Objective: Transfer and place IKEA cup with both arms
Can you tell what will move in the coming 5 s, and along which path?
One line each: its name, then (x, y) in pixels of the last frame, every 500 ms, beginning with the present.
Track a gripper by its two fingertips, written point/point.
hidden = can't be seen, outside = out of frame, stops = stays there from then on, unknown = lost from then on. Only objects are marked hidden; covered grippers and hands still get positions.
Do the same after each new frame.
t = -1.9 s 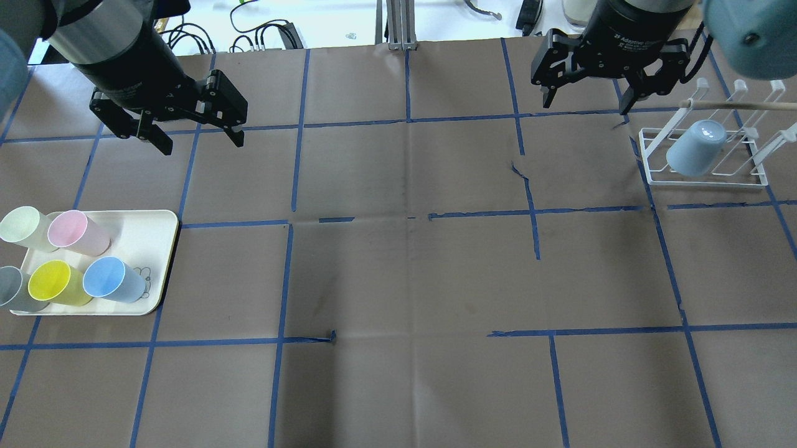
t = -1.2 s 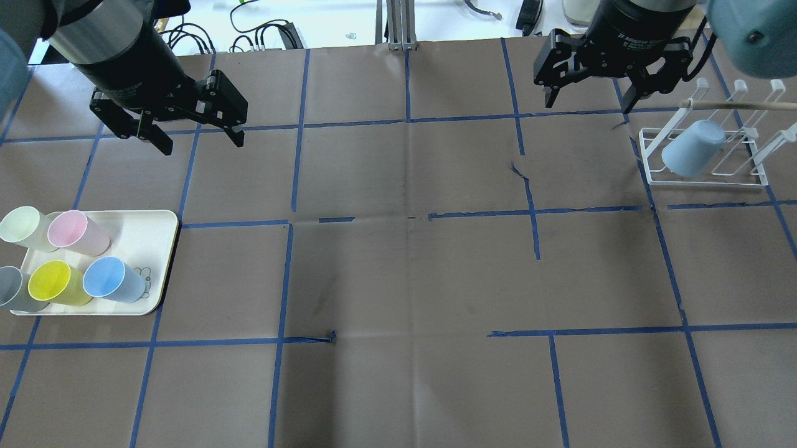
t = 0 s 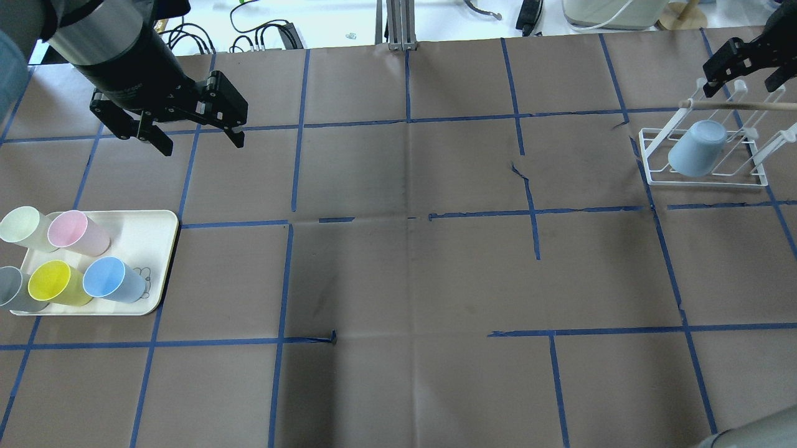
light blue cup: (696, 148) (696, 148) (696, 148) (696, 148) (700, 148) (702, 149) (702, 149) (709, 137) (720, 118) (691, 111) (613, 103)
robot's right gripper: (709, 90)/(766, 86) (702, 118)/(754, 116) (690, 132)/(739, 130) (684, 139)/(732, 137) (683, 135)/(728, 132) (686, 134)/(723, 132) (687, 135)/(720, 133) (692, 122)/(726, 119) (707, 100)/(744, 97) (689, 88)/(724, 89) (616, 71)/(636, 91)

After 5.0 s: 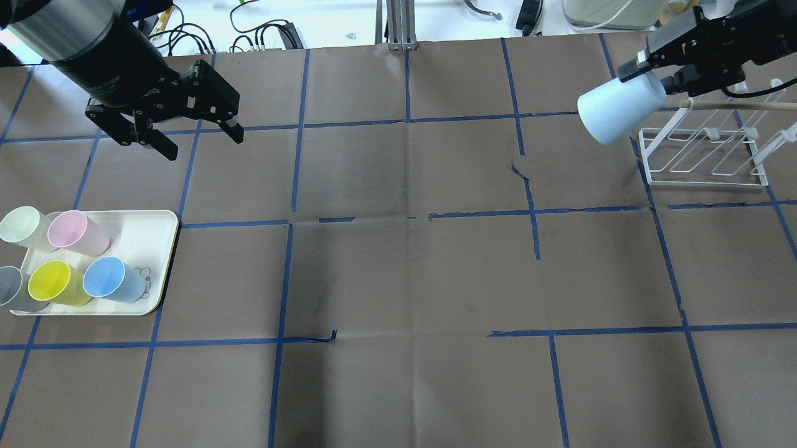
light blue cup: (620, 107) (551, 69) (446, 66) (400, 73) (395, 76) stops
robot's left gripper: (179, 154)/(239, 139) (172, 161)/(224, 135) (161, 188)/(197, 164) (163, 193)/(176, 163) (167, 180)/(148, 135) (175, 161)/(153, 114) (245, 142)/(227, 88) (271, 122)/(253, 65) (290, 106)/(272, 47) (328, 95)/(314, 31) (355, 91)/(345, 25)
robot's right gripper: (622, 75)/(644, 93) (558, 31)/(566, 64) (458, 25)/(462, 65) (413, 34)/(417, 76) (410, 36)/(414, 78) stops

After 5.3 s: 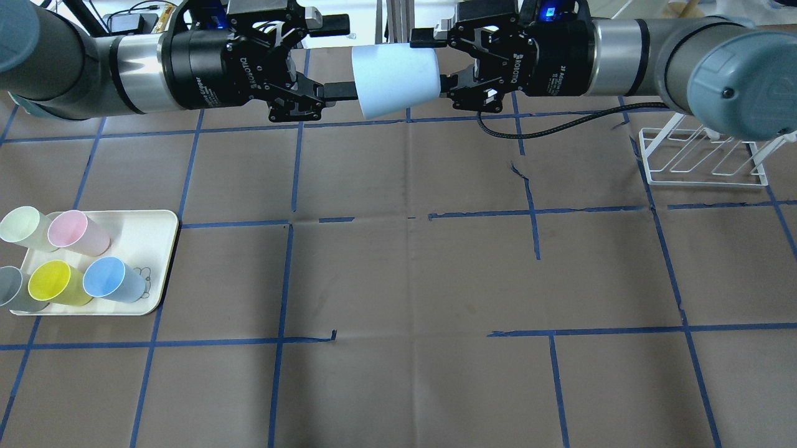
light blue cup: (395, 80) (395, 80) (398, 82) (401, 84) (400, 89) (398, 94) (393, 110) (367, 151) (330, 200) (277, 213) (213, 209)
robot's left gripper: (359, 89)/(350, 26) (369, 77)/(366, 41) (374, 79)/(371, 44) (384, 76)/(383, 63) (381, 73)/(381, 71) (380, 73)/(380, 72) (376, 96)/(376, 95) (356, 140)/(356, 138) (325, 190)/(326, 189) (290, 200)/(291, 199) (224, 199)/(226, 199)
robot's right gripper: (411, 41)/(414, 81) (411, 41)/(414, 81) (411, 40)/(414, 81) (411, 40)/(414, 81) (409, 44)/(412, 78) (419, 24)/(422, 84) outside/(479, 52) outside/(570, 40) (573, 18)/(620, 57) (549, 83)/(614, 95) (545, 101)/(611, 104)

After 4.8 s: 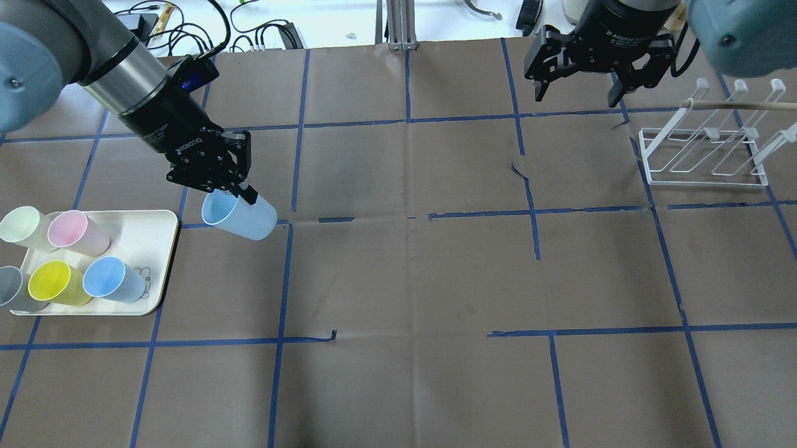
light blue cup: (239, 213) (180, 204) (141, 217) (128, 221) (125, 223) (129, 224) stops
robot's left gripper: (254, 201)/(255, 200) (196, 196)/(198, 196) (160, 209)/(161, 209) (139, 214)/(141, 214) (142, 217)/(143, 217) (143, 219)/(145, 219) (127, 213)/(155, 212) (123, 190)/(172, 187) (166, 165)/(220, 162) (183, 161)/(242, 158) (211, 141)/(269, 136)

